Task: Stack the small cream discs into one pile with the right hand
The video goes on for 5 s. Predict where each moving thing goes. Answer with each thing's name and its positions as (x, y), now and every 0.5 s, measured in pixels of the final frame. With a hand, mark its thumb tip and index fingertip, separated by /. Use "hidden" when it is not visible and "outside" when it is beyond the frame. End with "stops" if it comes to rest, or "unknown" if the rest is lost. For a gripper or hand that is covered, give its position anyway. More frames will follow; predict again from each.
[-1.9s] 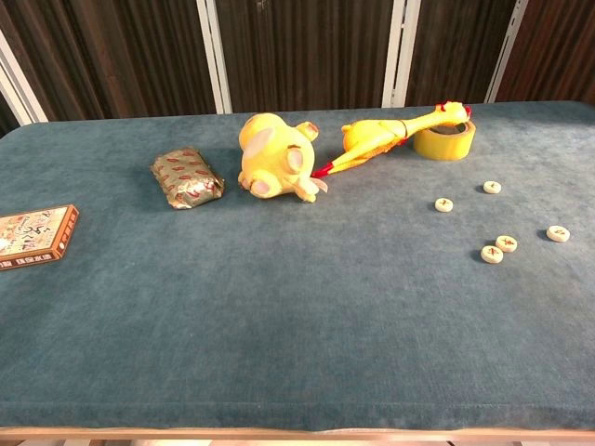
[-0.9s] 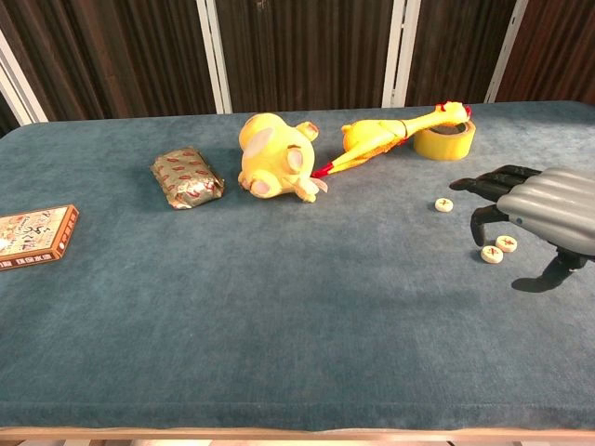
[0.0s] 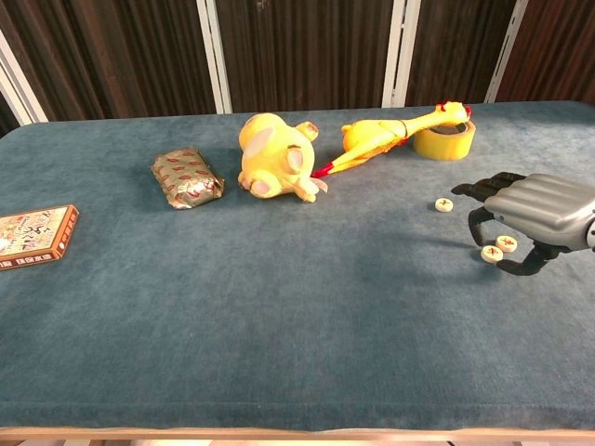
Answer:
small cream disc: (492, 254) (490, 251) (514, 235) stops
small cream disc: hidden hidden (558, 233) (558, 233) (558, 233) (558, 233) (558, 233) (555, 232) (542, 229) (521, 227) (511, 228)
right robot hand: (499, 264)/(482, 243) (496, 261)/(482, 242) (520, 245)/(508, 227) (518, 247)/(506, 230) (516, 247)/(491, 220) (553, 247)/(530, 221) (572, 246)/(553, 223) (563, 242)/(551, 224) (550, 238)/(540, 221) (529, 236)/(518, 218) (519, 236)/(508, 219)

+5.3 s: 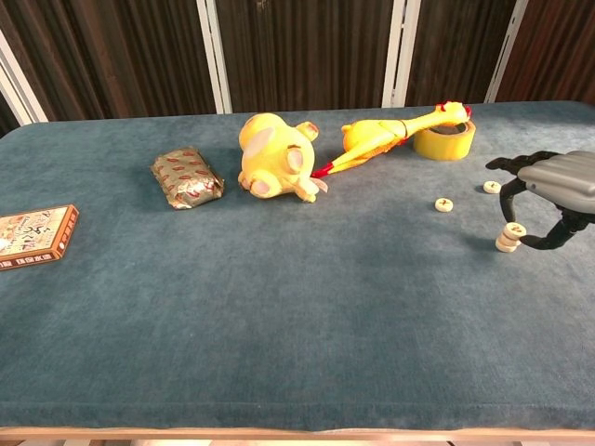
small cream disc: (443, 204) (443, 204) (443, 204) (443, 204) (443, 204) (444, 205) (440, 200) (484, 213) (515, 221) stops
right robot hand: (522, 239)/(511, 222) (518, 223)/(496, 199) (491, 198)/(471, 172) (453, 199)/(439, 176) (445, 215)/(435, 197) (447, 214)/(441, 198) (443, 209)/(436, 193) (489, 221)/(479, 204) (521, 230)/(509, 212) (525, 232)/(513, 214) (522, 228)/(504, 212)

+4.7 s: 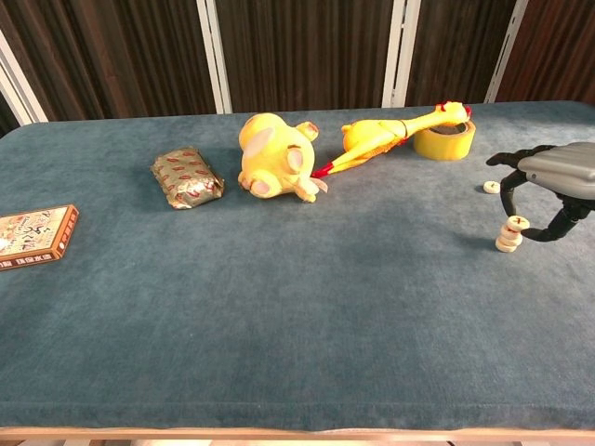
small cream disc: (492, 187) (492, 187) (492, 187) (492, 187) (492, 187) (492, 187) (493, 187) (492, 184) (475, 181) (506, 202) (528, 208)
right robot hand: (524, 232)/(512, 215) (526, 219)/(506, 201) (551, 179)/(532, 153) (521, 176)/(508, 153) (498, 186)/(489, 168) (501, 194)/(493, 178) (494, 195)/(489, 181) (490, 191)/(485, 178) (474, 189)/(467, 176) (509, 210)/(496, 196) (531, 217)/(517, 203)

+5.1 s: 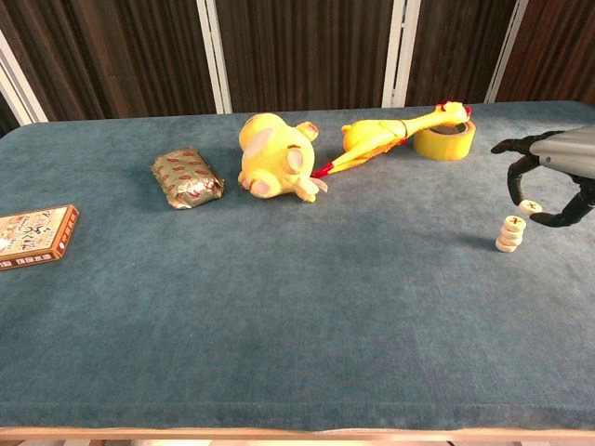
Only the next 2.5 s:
small cream disc: (530, 207) (520, 214) (519, 216) stops
right robot hand: (533, 216)/(519, 203) (522, 222)/(509, 208) (523, 223)/(507, 208) (530, 213)/(503, 188) (538, 195)/(501, 157) outside

